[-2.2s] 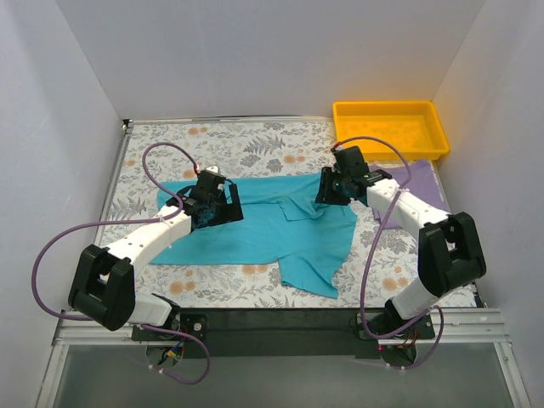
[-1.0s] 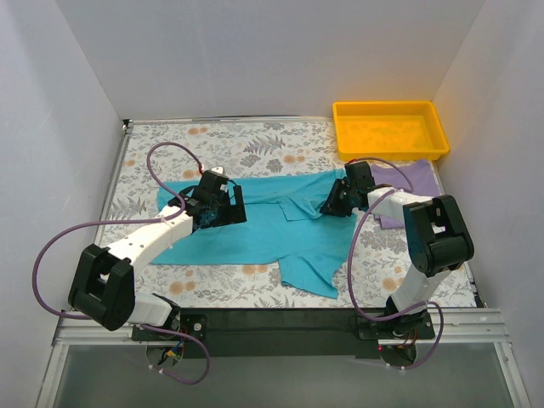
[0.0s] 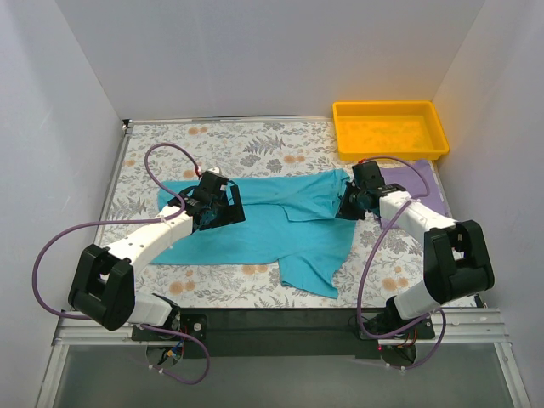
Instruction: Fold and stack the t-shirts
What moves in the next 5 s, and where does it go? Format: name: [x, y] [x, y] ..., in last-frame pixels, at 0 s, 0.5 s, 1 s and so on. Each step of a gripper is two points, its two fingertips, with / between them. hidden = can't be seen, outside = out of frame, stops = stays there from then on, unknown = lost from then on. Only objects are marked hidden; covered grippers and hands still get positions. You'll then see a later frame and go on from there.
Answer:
robot's left gripper: [217, 223]/[242, 217] [216, 224]/[241, 218] [207, 226]/[232, 218] [199, 231]/[224, 221] [199, 231]/[223, 221] [199, 231]/[224, 221] [199, 231]/[223, 221] [194, 228]/[217, 216] [166, 196]/[182, 182] [168, 193]/[182, 181] [164, 192]/[178, 179]
robot's right gripper: [337, 215]/[338, 216] [329, 223]/[336, 224] [288, 206]/[294, 203] [284, 220]/[288, 217] [286, 216]/[291, 214] [289, 216]/[290, 215] [281, 209]/[282, 209] [276, 214]/[281, 211] [336, 172]/[345, 173] [339, 170]/[346, 173] [343, 176]/[344, 176]

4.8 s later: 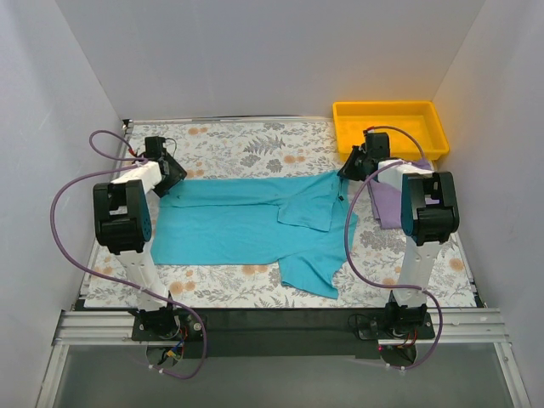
robot's left gripper: [167, 192]/[180, 180] [164, 188]/[178, 175] [162, 189]/[179, 174] [158, 193]/[176, 175] [166, 212]/[186, 195] [162, 224]/[183, 206] [154, 255]/[171, 230] [158, 266]/[168, 246] [158, 255]/[162, 248] stops
robot's right gripper: [339, 173]/[341, 174] [349, 175]/[350, 176] [350, 171]/[355, 173] [331, 200]/[337, 202] [327, 220]/[333, 223] [327, 224]/[334, 227] [342, 223]/[355, 223] [345, 226]/[358, 225] [346, 228]/[358, 227] [338, 256]/[348, 255] [337, 255]/[348, 255]

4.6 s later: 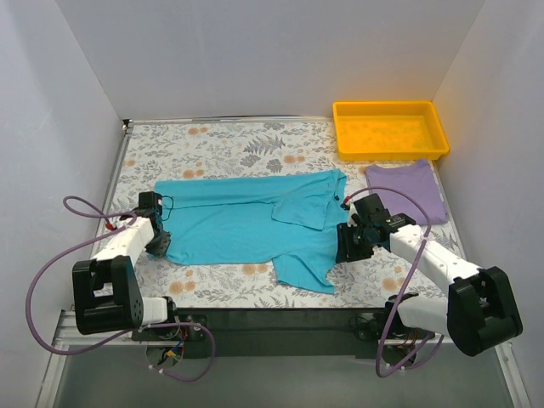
teal t-shirt: [259, 225] [259, 225] [259, 225] [260, 220] [261, 214] [262, 211] [262, 208] stops
robot's left gripper: [161, 255]/[163, 252] [161, 256]/[163, 253] [161, 256]/[163, 253] [156, 247]/[158, 244] [156, 234]/[158, 231] [158, 226]/[160, 223] [158, 218]/[160, 215] [159, 215]/[161, 213] [159, 219]/[161, 216] [147, 222]/[161, 200] [146, 240]/[162, 218]
robot's right gripper: [336, 260]/[346, 259] [336, 252]/[346, 253] [337, 248]/[345, 249] [347, 237]/[348, 237] [347, 211]/[348, 212] [344, 201]/[345, 201] [343, 199]/[344, 199] [346, 199]/[347, 199] [347, 205]/[348, 205] [348, 202]/[356, 203] [333, 211]/[345, 211]

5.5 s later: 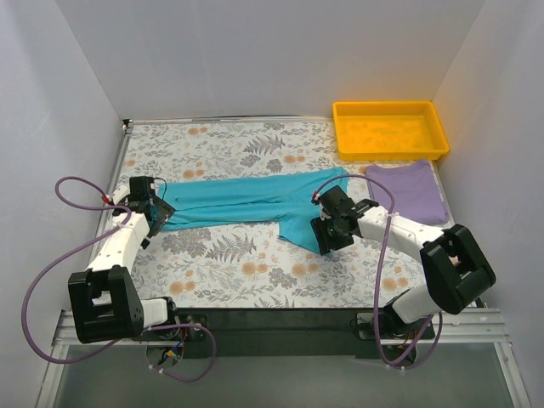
robot's left gripper: [148, 241]/[165, 218] [150, 241]/[168, 219] [151, 240]/[169, 217] [155, 239]/[173, 218] [157, 240]/[175, 218] [159, 243]/[172, 225] [156, 230]/[168, 215] [161, 216]/[164, 212] [162, 203]/[164, 200] [155, 210]/[166, 194] [153, 235]/[166, 217]
robot's right gripper: [322, 253]/[334, 248] [323, 249]/[324, 249] [314, 198]/[315, 198] [314, 163]/[315, 163] [312, 168]/[321, 166] [341, 197]/[353, 198] [340, 199]/[351, 201] [341, 201]/[352, 203] [342, 203]/[353, 205] [344, 205]/[356, 207] [347, 207]/[359, 209]

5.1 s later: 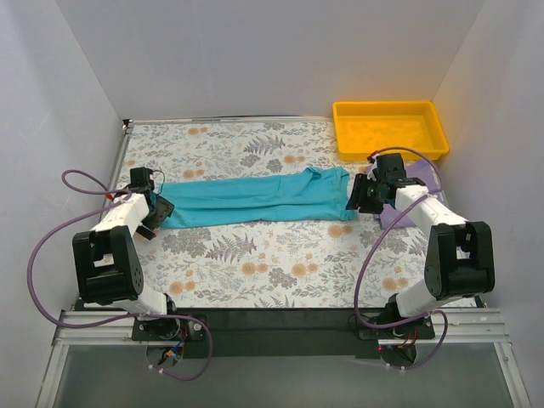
teal t-shirt: [258, 199] [258, 199] [258, 199] [258, 199] [258, 199] [259, 200] [259, 206] [260, 211] [261, 212] stops
robot's left gripper: [154, 235]/[167, 217] [157, 234]/[167, 220] [156, 235]/[167, 221] [158, 224]/[166, 215] [162, 225]/[166, 221] [161, 223]/[163, 221] [157, 235]/[159, 233] [162, 251]/[163, 248] [156, 261]/[165, 241] [157, 242]/[166, 229] [154, 238]/[158, 230]
robot's right gripper: [347, 207]/[359, 210] [346, 212]/[357, 216] [344, 212]/[354, 216] [344, 213]/[354, 217] [344, 213]/[354, 217] [347, 215]/[353, 218] [354, 216]/[356, 216] [356, 218]/[357, 218] [356, 218]/[358, 219] [357, 217]/[359, 218] [360, 219]/[363, 220]

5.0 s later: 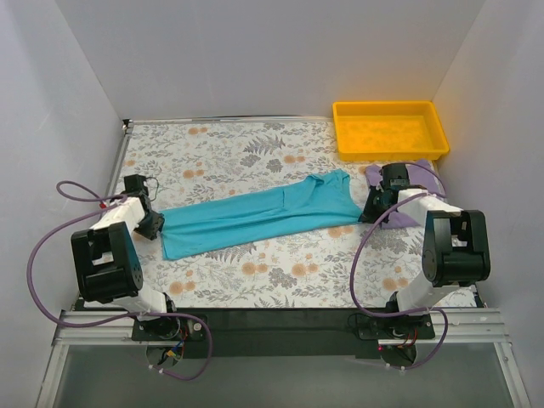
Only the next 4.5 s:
robot's left gripper: [154, 238]/[158, 230] [161, 217]/[179, 198] [192, 239]/[213, 225] [194, 250]/[214, 236] [195, 250]/[215, 236] [195, 250]/[214, 236] [194, 250]/[215, 234] [192, 247]/[216, 229] [182, 245]/[205, 226] [177, 240]/[200, 222]
robot's right gripper: [360, 219]/[363, 220] [334, 187]/[342, 187] [284, 196]/[292, 194] [283, 196]/[289, 195] [287, 188]/[288, 188] [294, 182]/[295, 182] [294, 181]/[297, 181] [305, 169]/[314, 168] [315, 176]/[324, 170] [315, 175]/[317, 174]

